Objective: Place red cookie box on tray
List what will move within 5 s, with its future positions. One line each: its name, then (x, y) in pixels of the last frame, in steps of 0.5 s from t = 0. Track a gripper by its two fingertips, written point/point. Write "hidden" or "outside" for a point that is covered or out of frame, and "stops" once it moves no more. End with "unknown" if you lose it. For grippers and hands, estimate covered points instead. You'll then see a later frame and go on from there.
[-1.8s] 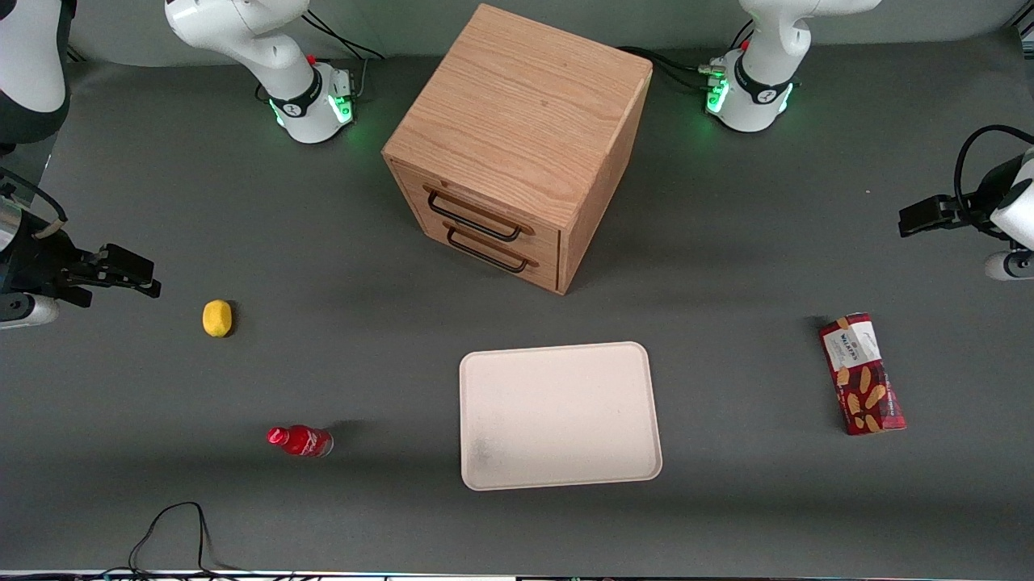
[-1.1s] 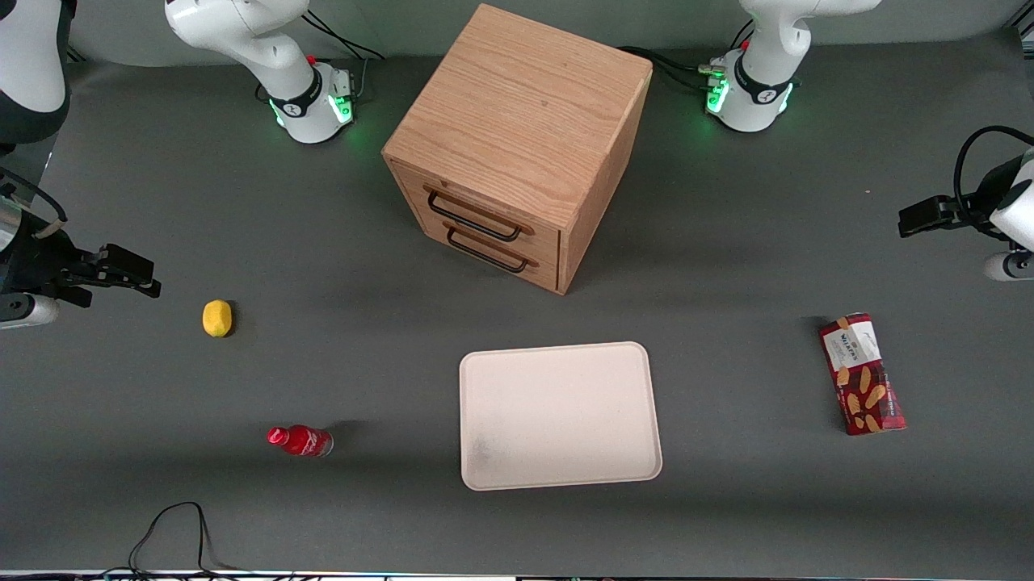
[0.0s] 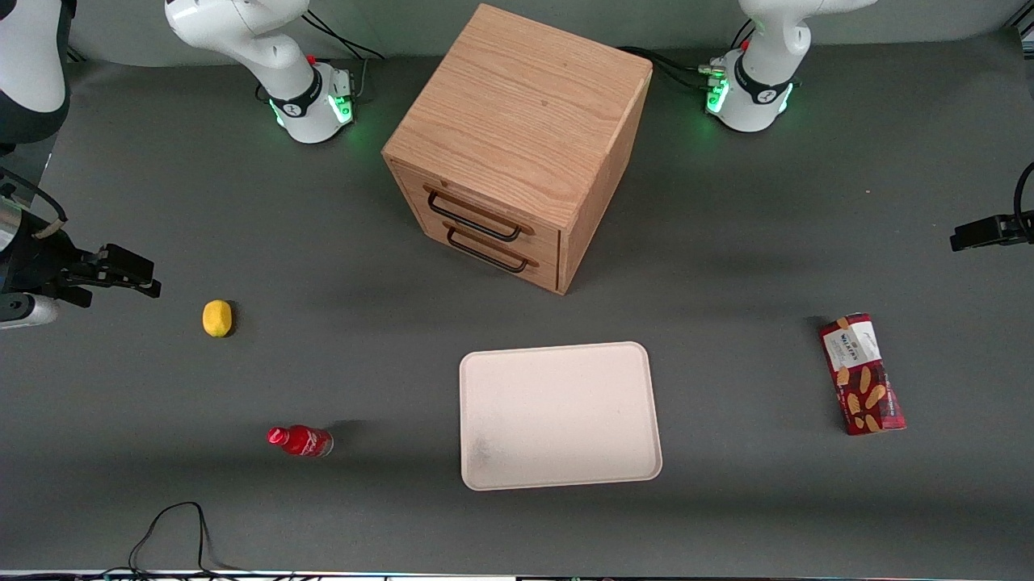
red cookie box: (861, 374) (861, 374) (861, 374) (861, 374) (861, 374) (861, 374) (861, 374) (870, 376) (907, 352) (943, 318) (904, 313)
gripper: (955, 244)/(1026, 237) (948, 261)/(1017, 255) (904, 319)/(964, 316) (865, 364)/(915, 360) (847, 370)/(894, 366) (849, 370)/(885, 366) (864, 368)/(865, 368) (868, 370)/(869, 369) (907, 346)/(908, 346) (956, 303)/(958, 302) (931, 301)/(932, 301)

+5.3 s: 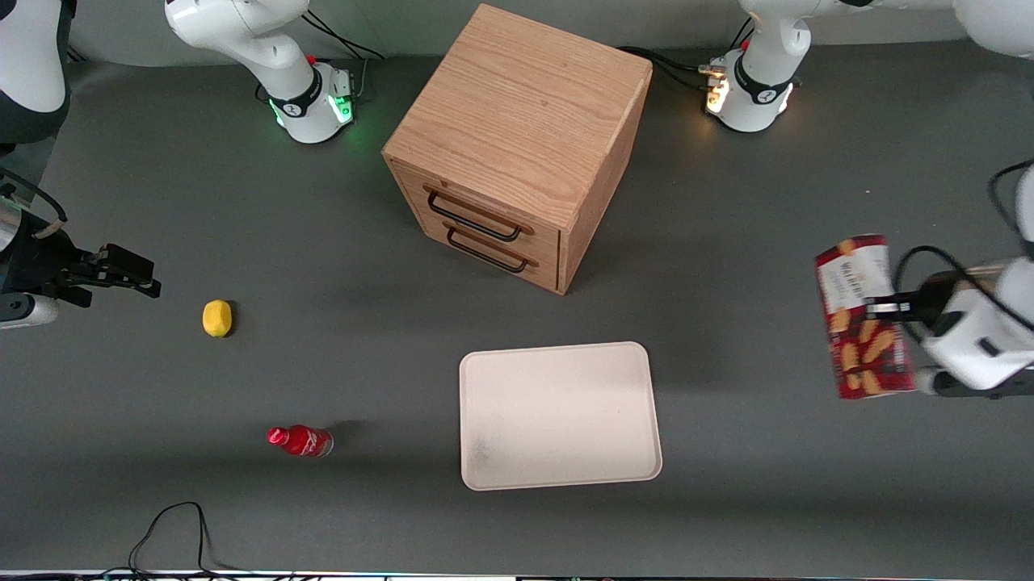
red cookie box: (864, 318) (732, 362) (657, 396) (639, 405) stops
gripper: (871, 309)/(872, 309) (726, 356)/(728, 356) (650, 388)/(651, 388) (643, 396)/(644, 396) (641, 395)/(642, 395) (633, 399)/(650, 396) (625, 403)/(670, 396) (678, 386)/(727, 382) (810, 291)/(870, 287) (874, 247)/(941, 242) (870, 247)/(936, 242)

